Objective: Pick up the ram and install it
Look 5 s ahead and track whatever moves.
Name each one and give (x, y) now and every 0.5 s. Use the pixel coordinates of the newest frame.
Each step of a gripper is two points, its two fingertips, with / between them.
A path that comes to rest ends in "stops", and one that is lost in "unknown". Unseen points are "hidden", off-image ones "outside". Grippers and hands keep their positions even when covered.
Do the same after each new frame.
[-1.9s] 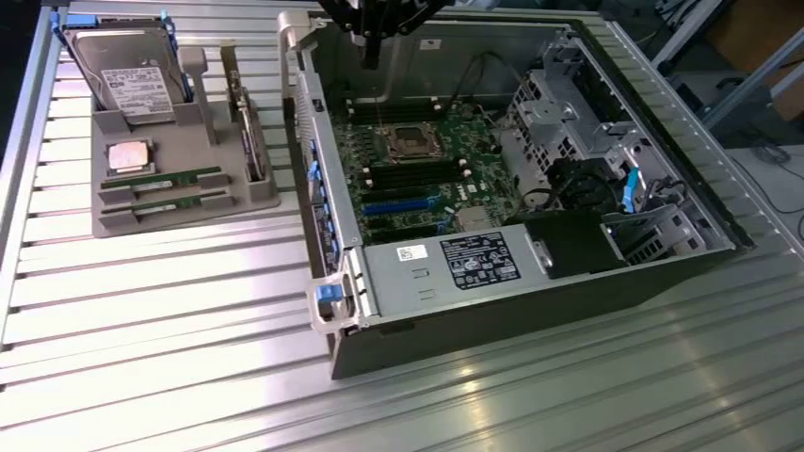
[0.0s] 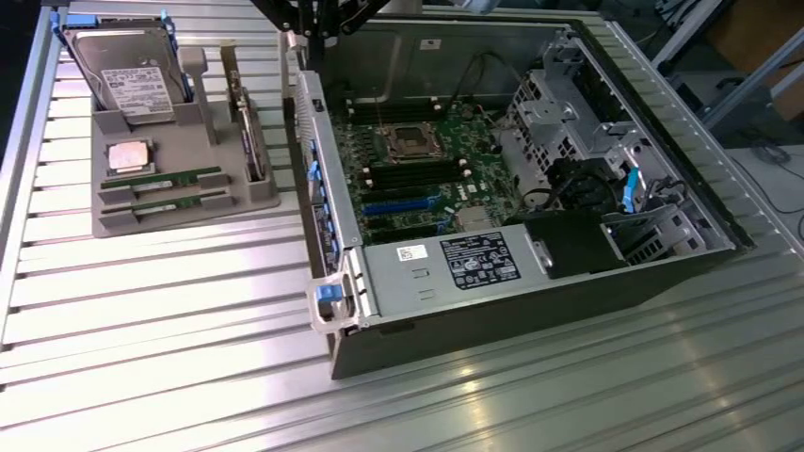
black robot gripper: (312, 69)/(320, 69) (294, 70)/(303, 70) (277, 70)/(285, 70) (259, 70)/(268, 70) (241, 71)/(250, 71) (224, 72)/(233, 71) (206, 72)/(215, 71) (188, 73)/(197, 72) (169, 73)/(178, 72) (152, 73)/(161, 73) (140, 73)/(149, 73)

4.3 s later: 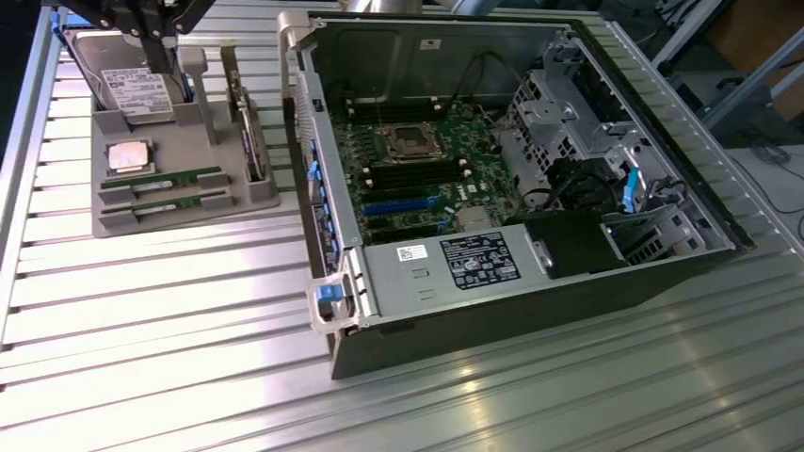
black robot gripper: (157, 73)/(166, 73) (145, 73)/(154, 73) (133, 73)/(142, 73) (121, 74)/(130, 74) (112, 74)/(120, 74) stops

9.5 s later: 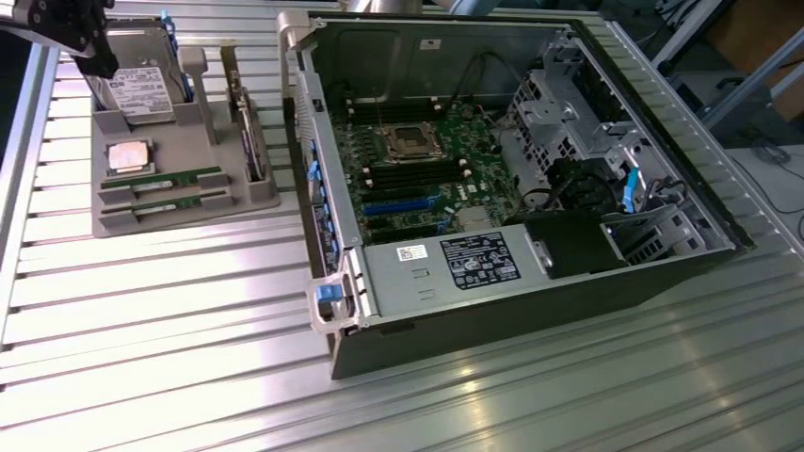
black robot gripper: (99, 77)/(104, 70) (98, 77)/(103, 70) (98, 77)/(102, 69) (98, 77)/(101, 69) (98, 80)/(101, 67) (97, 86)/(102, 64) (97, 88)/(102, 64) (100, 92)/(105, 68) (103, 97)/(108, 73) (106, 103)/(111, 79) (108, 108)/(113, 84)

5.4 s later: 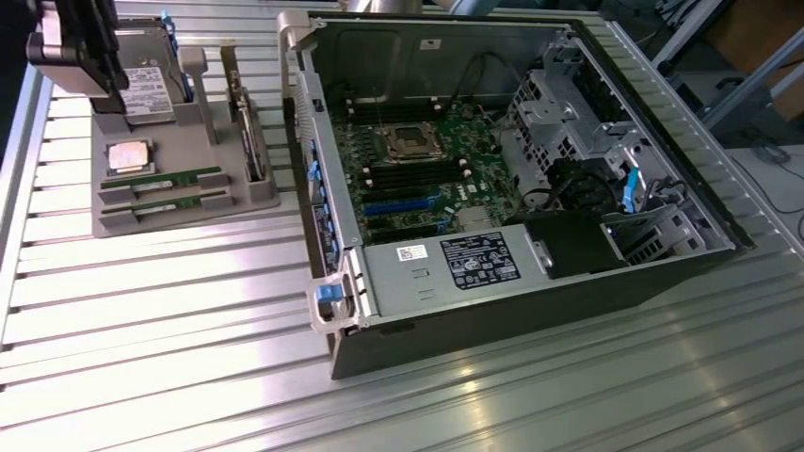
black robot gripper: (111, 112)/(116, 88) (113, 116)/(118, 93) (115, 121)/(120, 97) (118, 126)/(122, 102) (120, 130)/(124, 106) (122, 134)/(125, 111) (124, 138)/(127, 115) (126, 142)/(130, 120) (129, 147)/(132, 124) (131, 152)/(133, 128) (133, 156)/(135, 133)

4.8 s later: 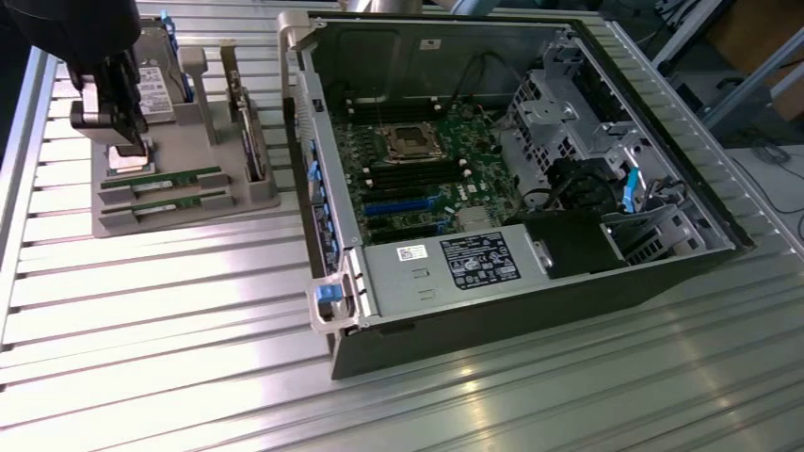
black robot gripper: (132, 154)/(134, 131) (134, 159)/(137, 136) (136, 162)/(138, 140) (138, 167)/(141, 144) (140, 171)/(143, 149) (143, 176)/(145, 153) (145, 180)/(147, 158) (147, 185)/(149, 162) (148, 188)/(151, 165) (150, 191)/(152, 168) (151, 194)/(154, 171)

